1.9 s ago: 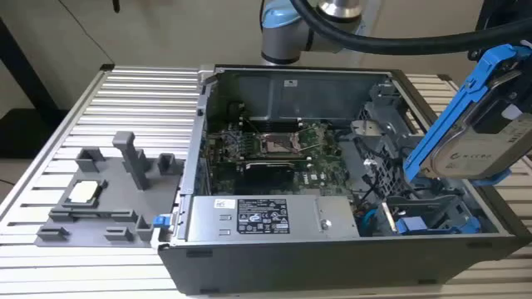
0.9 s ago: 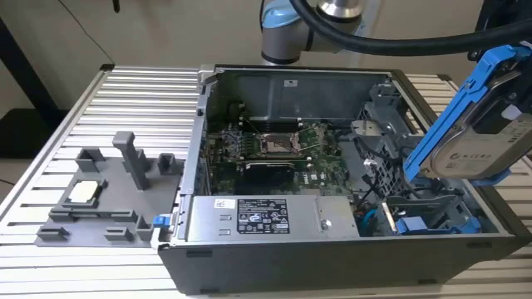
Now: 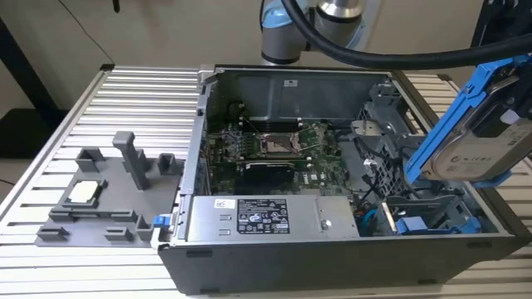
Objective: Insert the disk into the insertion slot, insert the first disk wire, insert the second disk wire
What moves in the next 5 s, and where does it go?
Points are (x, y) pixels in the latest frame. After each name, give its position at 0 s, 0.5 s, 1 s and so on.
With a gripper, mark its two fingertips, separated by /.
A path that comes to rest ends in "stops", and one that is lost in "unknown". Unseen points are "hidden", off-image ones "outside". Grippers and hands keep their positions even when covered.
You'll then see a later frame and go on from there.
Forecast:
hard disk in blue caddy: (485, 126) (483, 128) (481, 130) (479, 132) (476, 134) (474, 137) (472, 140) (469, 142) (467, 145) (465, 148) (463, 150)
gripper: (469, 118)/(483, 134) (467, 121)/(481, 137) (465, 124)/(478, 139) (463, 125)/(476, 141) (461, 127)/(474, 142) (457, 129)/(470, 145) (454, 132)/(467, 148) (452, 135)/(464, 151) (450, 138)/(462, 153) (448, 140)/(459, 155) (447, 143)/(458, 158)

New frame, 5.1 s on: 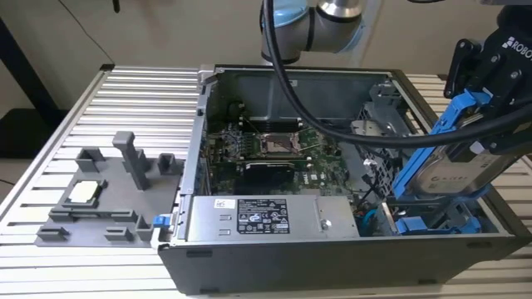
hard disk in blue caddy: (463, 150) (461, 154) (459, 157) (457, 159) (456, 162) (455, 164) (453, 166) (451, 168) (450, 171) (447, 174) (444, 178)
gripper: (446, 143)/(457, 158) (445, 146)/(456, 161) (444, 149)/(454, 164) (444, 151)/(455, 166) (443, 153)/(454, 168) (441, 156)/(452, 171) (440, 158)/(451, 173) (439, 160)/(450, 175) (438, 163)/(448, 178) (434, 168)/(444, 182) (431, 172)/(441, 187)

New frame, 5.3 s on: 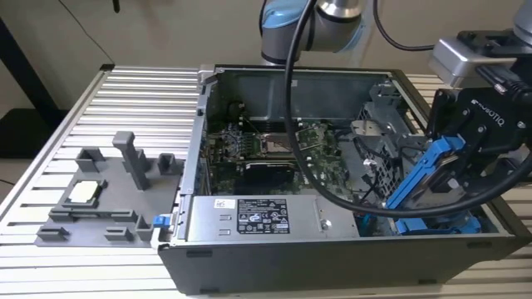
hard disk in blue caddy: (442, 180) (439, 184) (438, 185) (432, 196) (422, 214) stops
gripper: (428, 174)/(438, 189) (425, 178)/(434, 192) (424, 179)/(433, 193) (424, 178)/(434, 194) (422, 174)/(437, 197) (424, 172)/(439, 195) (428, 166)/(444, 190) (431, 162)/(447, 186) (439, 161)/(456, 185) (450, 160)/(467, 183) (461, 157)/(479, 180)

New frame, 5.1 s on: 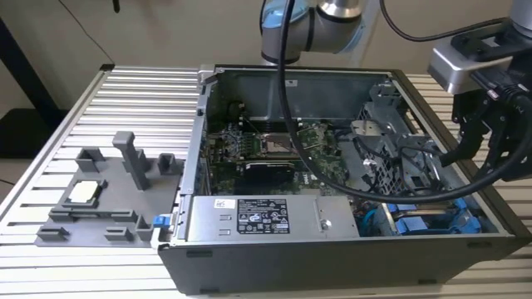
gripper: (462, 157)/(481, 180) (456, 150)/(474, 171) (450, 146)/(468, 166) (445, 146)/(463, 165) (442, 146)/(460, 164) (441, 146)/(459, 164) (441, 148)/(459, 165) stops

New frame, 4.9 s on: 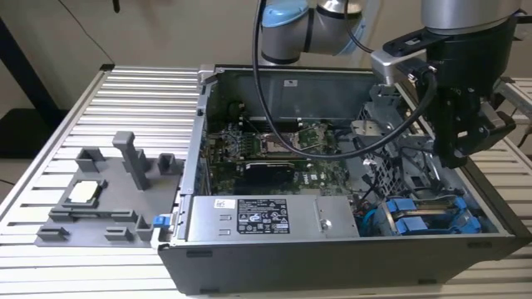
black disk wire: (405, 159) (407, 159) (409, 160) stops
gripper: (440, 150)/(457, 166) (446, 156)/(451, 161) (446, 156)/(450, 161) (446, 157)/(451, 161) (447, 160)/(452, 165) (449, 167)/(453, 171) (451, 173)/(456, 177) (452, 172)/(457, 177) (447, 167)/(452, 172) (443, 166)/(447, 171) (441, 166)/(445, 172)

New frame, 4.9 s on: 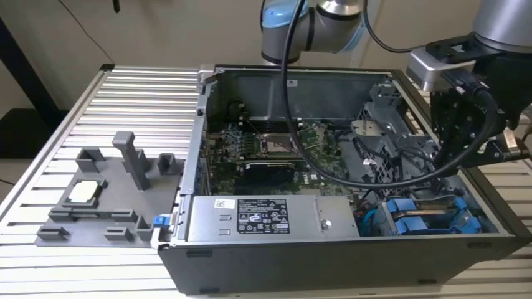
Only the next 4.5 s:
gripper: (441, 166)/(445, 171) (443, 168)/(447, 173) (444, 170)/(448, 175) (447, 173)/(451, 178) (451, 177)/(456, 182) (452, 178)/(456, 183) (447, 172)/(451, 177) (447, 173)/(451, 178) (449, 176)/(453, 181) (449, 179)/(453, 184)

